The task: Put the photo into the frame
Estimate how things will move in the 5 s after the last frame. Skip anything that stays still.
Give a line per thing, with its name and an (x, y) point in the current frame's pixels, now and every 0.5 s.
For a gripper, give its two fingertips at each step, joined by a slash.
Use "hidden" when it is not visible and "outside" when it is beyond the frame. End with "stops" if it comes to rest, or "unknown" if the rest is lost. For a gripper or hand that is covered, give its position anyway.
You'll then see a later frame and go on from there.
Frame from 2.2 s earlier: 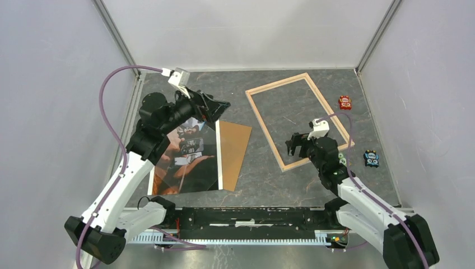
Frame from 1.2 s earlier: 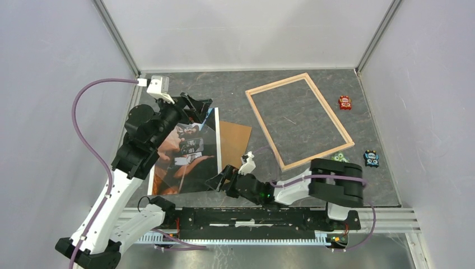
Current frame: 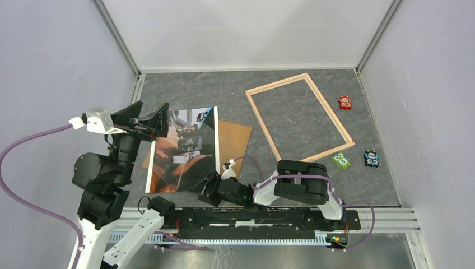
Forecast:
clear plastic sheet: (186, 149) (190, 146) (194, 145) (196, 144) (197, 143) (197, 143) (198, 142) (204, 141) (240, 129) (289, 112) (300, 114)
robot's left gripper: (143, 99)/(167, 100) (161, 116)/(184, 114) (182, 150)/(200, 142) (179, 163)/(193, 150) (179, 161)/(192, 147) (180, 160)/(193, 147) (182, 160)/(194, 146) (181, 161)/(194, 148) (198, 113)/(216, 108) (232, 94)/(251, 93) (236, 105)/(255, 108)
robot's right gripper: (190, 190)/(199, 196) (205, 176)/(212, 182) (224, 170)/(234, 174) (216, 180)/(226, 182) (210, 176)/(218, 180) (209, 174)/(215, 178) (208, 170)/(212, 173) (209, 173)/(209, 173) (224, 139)/(224, 139) (283, 125)/(283, 125) (295, 132)/(295, 132)

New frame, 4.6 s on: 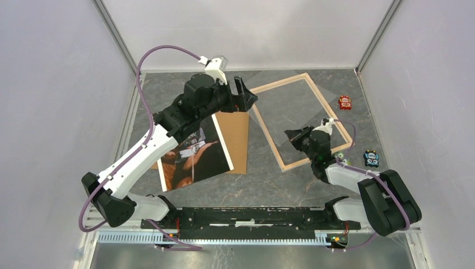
clear plastic sheet: (292, 112) (303, 114) (301, 116) (299, 118) stops
robot's left gripper: (236, 96)/(255, 96) (235, 107)/(255, 110) stops
robot's right gripper: (286, 131)/(286, 131) (296, 133)/(296, 133) (294, 135)/(294, 135) (295, 138)/(295, 138) (294, 143)/(294, 143) (294, 144)/(294, 144) (295, 146)/(295, 146) stops

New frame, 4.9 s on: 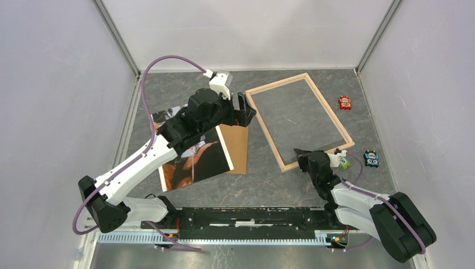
robot's left gripper: (235, 107)/(255, 111) (235, 107)/(255, 111) (236, 108)/(256, 111) (236, 108)/(256, 112) (236, 108)/(256, 112) (233, 107)/(254, 111) (200, 127)/(222, 126) (173, 161)/(191, 151) (176, 171)/(192, 159) stops
robot's right gripper: (295, 150)/(295, 150) (295, 151)/(295, 151) (295, 152)/(295, 152) (295, 153)/(295, 153) (291, 141)/(296, 154) (283, 151)/(298, 158) (249, 155)/(260, 151) (228, 159)/(238, 160) (228, 162)/(237, 164) (223, 162)/(231, 166) (224, 166)/(231, 170)

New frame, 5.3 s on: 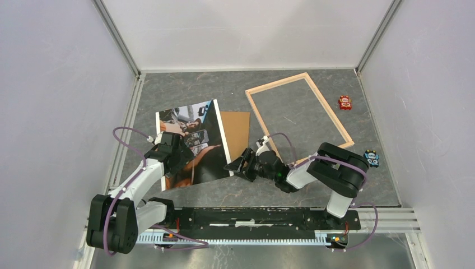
printed photo: (191, 144) (191, 144) (191, 144) (195, 141) (223, 124) (306, 111) (306, 111) (302, 119) stops
robot's left gripper: (177, 171)/(193, 158) (177, 171)/(193, 159) (177, 171)/(193, 159) (178, 170)/(194, 158) (187, 112)/(206, 105) (208, 106)/(228, 102) (206, 105)/(226, 103) stops
robot's right gripper: (225, 167)/(234, 173) (223, 169)/(231, 175) (220, 167)/(224, 170) (215, 160)/(217, 160) (248, 125)/(248, 125) (324, 89)/(324, 89) (300, 142)/(300, 142) (296, 141)/(296, 141) (295, 133)/(295, 133) (291, 132)/(292, 130) (273, 144)/(288, 129)

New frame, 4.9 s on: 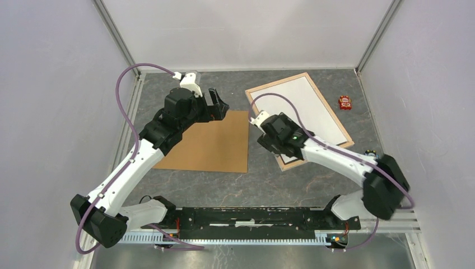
brown backing board: (203, 140) (203, 140) (203, 140) (203, 140) (203, 140) (206, 140) (210, 140) (209, 138) (209, 137) (208, 135) (217, 136)
robot's left gripper: (208, 107)/(228, 106) (207, 113)/(227, 112) (189, 156)/(205, 145) (194, 174)/(207, 159) (198, 175)/(211, 161) (197, 171)/(210, 156) (196, 168)/(209, 153) (189, 167)/(203, 153) (192, 168)/(204, 154) (196, 165)/(206, 151) (199, 165)/(208, 150)
robot's right gripper: (278, 145)/(292, 129) (245, 165)/(258, 160) (239, 153)/(252, 152) (223, 113)/(236, 102) (228, 110)/(239, 98) (228, 116)/(238, 105) (240, 126)/(250, 119) (245, 128)/(254, 126) (240, 126)/(249, 123) (232, 135)/(240, 131) (208, 162)/(217, 157)

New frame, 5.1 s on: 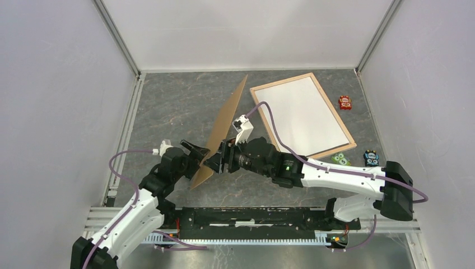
brown backing board: (219, 136) (226, 135) (227, 138) (231, 142) (241, 138) (247, 132) (248, 132) (250, 132) (249, 131) (246, 126) (242, 110)
robot's left gripper: (200, 166)/(209, 151) (204, 170)/(213, 156) (191, 161)/(204, 148) (169, 140)/(186, 127) (156, 126)/(173, 113) (174, 127)/(191, 117) (202, 140)/(217, 130) (204, 137)/(219, 128) (208, 136)/(222, 126) (198, 128)/(214, 119) (170, 110)/(187, 102)
robot's right gripper: (205, 160)/(216, 156) (218, 155)/(231, 154) (229, 156)/(237, 156) (241, 158)/(248, 156) (245, 148)/(251, 142) (243, 142)/(250, 136) (245, 151)/(261, 141) (251, 145)/(257, 141) (257, 142)/(261, 139) (255, 137)/(255, 137) (266, 111)/(266, 111)

